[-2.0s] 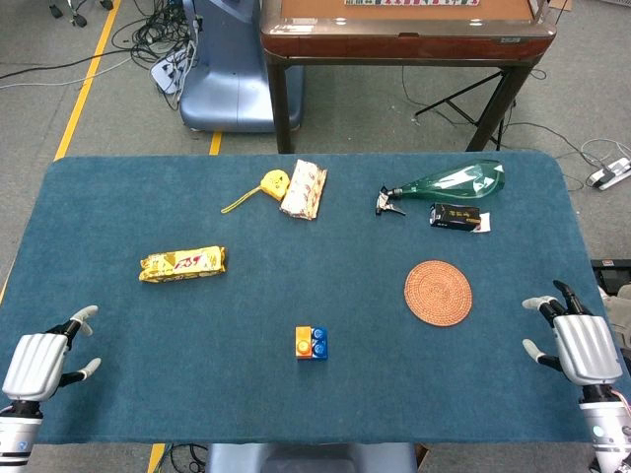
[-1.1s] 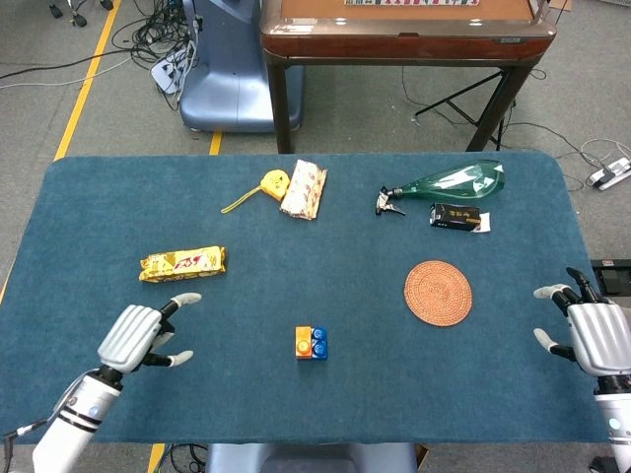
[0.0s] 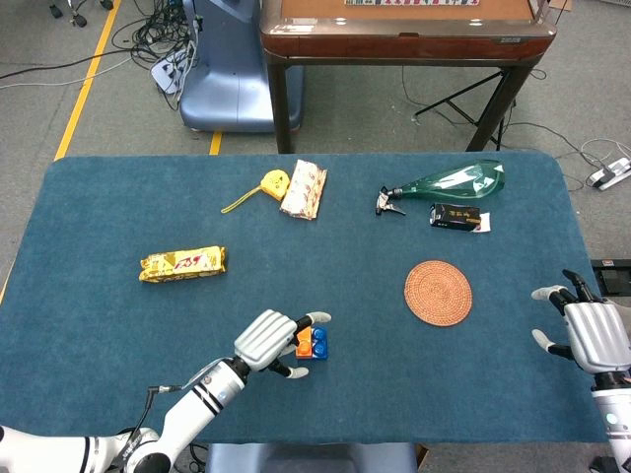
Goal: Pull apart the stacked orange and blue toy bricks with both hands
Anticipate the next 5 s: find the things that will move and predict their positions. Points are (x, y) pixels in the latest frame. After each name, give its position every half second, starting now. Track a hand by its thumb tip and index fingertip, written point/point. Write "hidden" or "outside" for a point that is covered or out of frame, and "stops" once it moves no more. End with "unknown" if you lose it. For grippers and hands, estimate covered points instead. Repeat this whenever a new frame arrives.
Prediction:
left robot hand: (307, 371)/(329, 317) (306, 368)/(328, 315) (301, 359)/(319, 306) (291, 352)/(306, 302) (290, 355)/(306, 313) (294, 354)/(305, 320) (297, 353)/(303, 324) (296, 353)/(301, 327) stops
right robot hand: (534, 331)/(532, 296) (531, 331)/(529, 295) (529, 332)/(527, 296) (527, 331)/(525, 294) (528, 329)/(526, 293) (528, 329)/(526, 293) (527, 330)/(525, 293) (527, 330)/(525, 294) (525, 331)/(522, 295) stops

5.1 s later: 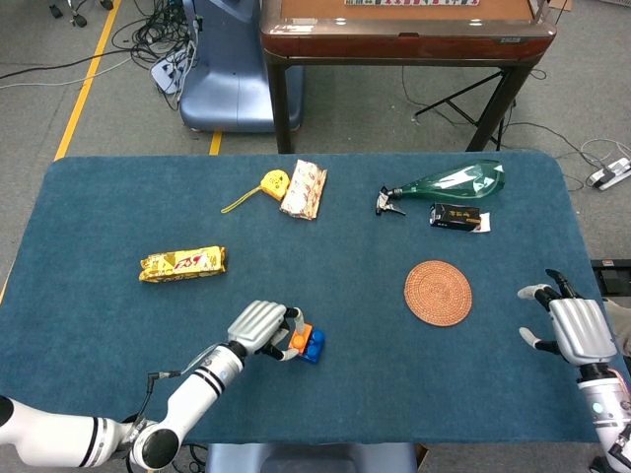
orange toy brick: (300, 338) (296, 319) (289, 291) (283, 269) (283, 264) (283, 265) (285, 267) (287, 270) (288, 273) (288, 270) (287, 266)
blue toy brick: (309, 344) (307, 325) (301, 297) (297, 273) (296, 268) (297, 269) (298, 271) (300, 276) (301, 281) (303, 282) (307, 286)
left robot hand: (297, 351)/(300, 331) (294, 333)/(295, 312) (288, 304)/(287, 284) (284, 279)/(279, 260) (283, 274)/(278, 255) stops
right robot hand: (521, 329)/(519, 294) (491, 318)/(489, 281) (441, 303)/(437, 259) (391, 288)/(385, 228) (352, 286)/(350, 216) (333, 289)/(333, 222) (319, 294)/(316, 233) (311, 299)/(306, 254) (310, 300)/(309, 260) (313, 300)/(312, 262) (317, 303)/(317, 266)

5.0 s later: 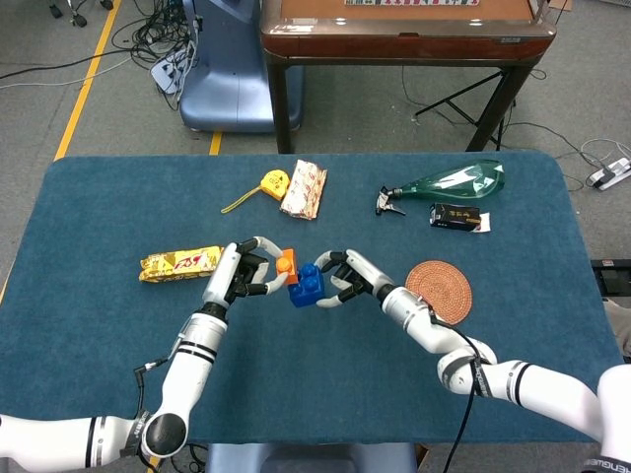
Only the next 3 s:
orange toy brick: (287, 266) (284, 281) (283, 321) (270, 358) stops
blue toy brick: (307, 286) (332, 286) (303, 287) (277, 284) stops
left robot hand: (286, 275)/(281, 255) (285, 289)/(280, 270) (289, 316)/(285, 260) (249, 315)/(244, 248) (171, 320)/(166, 254) (112, 340)/(101, 273) (87, 354)/(70, 286)
right robot hand: (317, 303)/(317, 266) (344, 302)/(340, 266) (365, 291)/(359, 225) (417, 280)/(414, 208) (493, 300)/(490, 234) (538, 321)/(540, 263) (554, 329)/(560, 277)

